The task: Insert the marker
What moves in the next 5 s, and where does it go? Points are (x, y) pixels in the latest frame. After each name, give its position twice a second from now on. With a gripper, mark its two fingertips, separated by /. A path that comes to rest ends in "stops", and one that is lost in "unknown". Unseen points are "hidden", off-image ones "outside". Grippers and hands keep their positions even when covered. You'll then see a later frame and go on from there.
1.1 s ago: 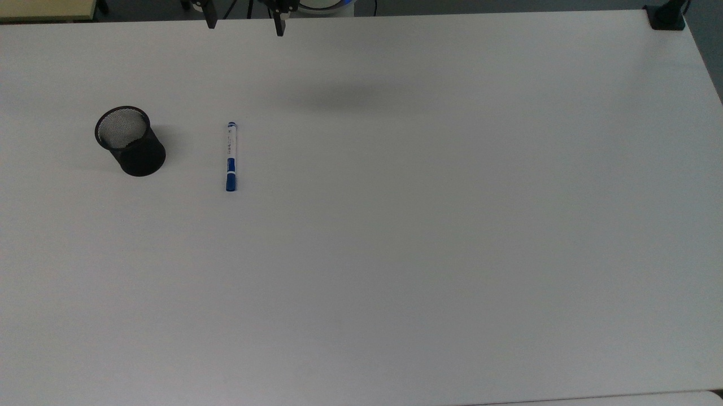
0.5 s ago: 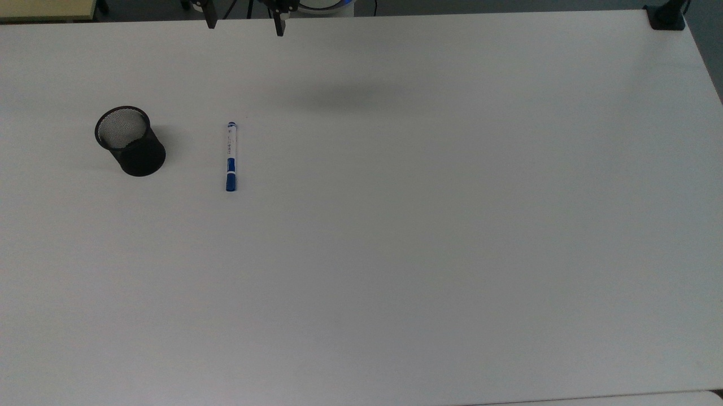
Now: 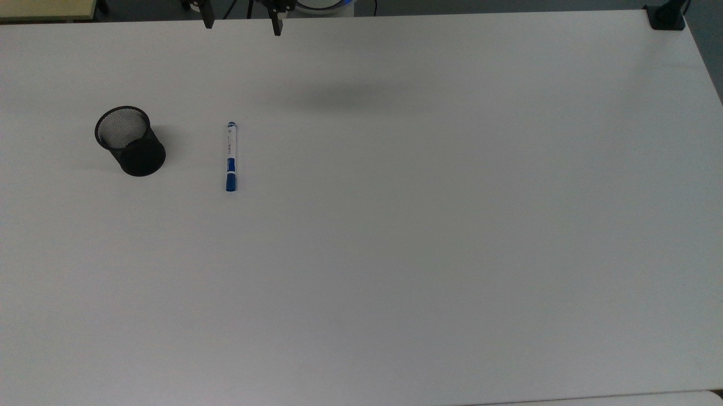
blue and white marker: (232, 157) (232, 157) (232, 157) (232, 157) (232, 157) (232, 157) (228, 154) (184, 125) (131, 117) (95, 116) (106, 130)
gripper: (213, 24)/(275, 30) (193, 30)/(257, 27) (168, 83)/(229, 86) (179, 137)/(233, 141) (191, 158)/(240, 163) (208, 177)/(240, 181) (220, 180)/(229, 181) (173, 149)/(182, 151) (107, 125)/(117, 128) (71, 125)/(81, 129) (82, 143)/(93, 147)

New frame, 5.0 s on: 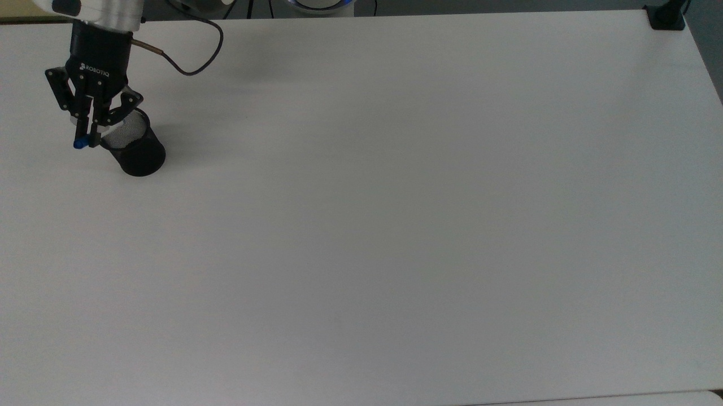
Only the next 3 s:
blue and white marker: (105, 130) (115, 143) (131, 142) stops
gripper: (82, 142)/(92, 146) (93, 157)/(102, 160) (76, 147)/(110, 158) (64, 129)/(109, 146) (94, 98)/(144, 113) (164, 42)/(220, 56) (200, 27)/(258, 36)

